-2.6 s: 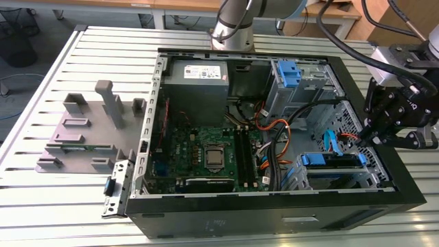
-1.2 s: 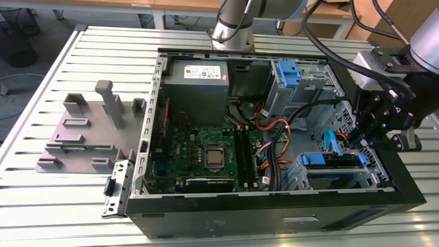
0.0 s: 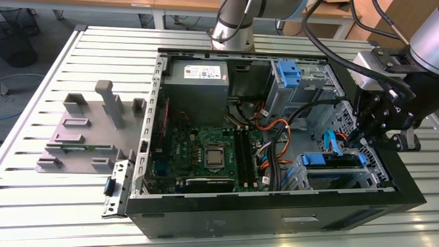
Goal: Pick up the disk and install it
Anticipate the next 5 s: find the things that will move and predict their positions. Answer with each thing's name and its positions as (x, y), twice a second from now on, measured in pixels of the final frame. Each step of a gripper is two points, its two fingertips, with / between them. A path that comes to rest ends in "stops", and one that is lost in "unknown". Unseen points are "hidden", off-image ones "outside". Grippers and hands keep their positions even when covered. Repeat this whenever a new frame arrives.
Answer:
gripper: (354, 141)/(355, 145) (354, 141)/(355, 145) (354, 141)/(356, 145) (355, 143)/(356, 146) (355, 145)/(356, 149) (354, 147)/(356, 151) (353, 149)/(355, 152) (353, 150)/(354, 153) stops

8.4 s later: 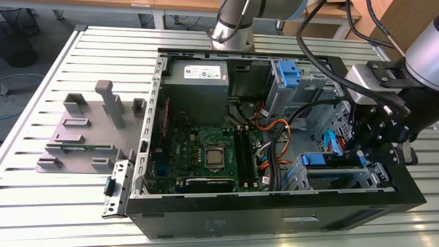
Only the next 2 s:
gripper: (349, 150)/(352, 157) (353, 146)/(356, 153) stops

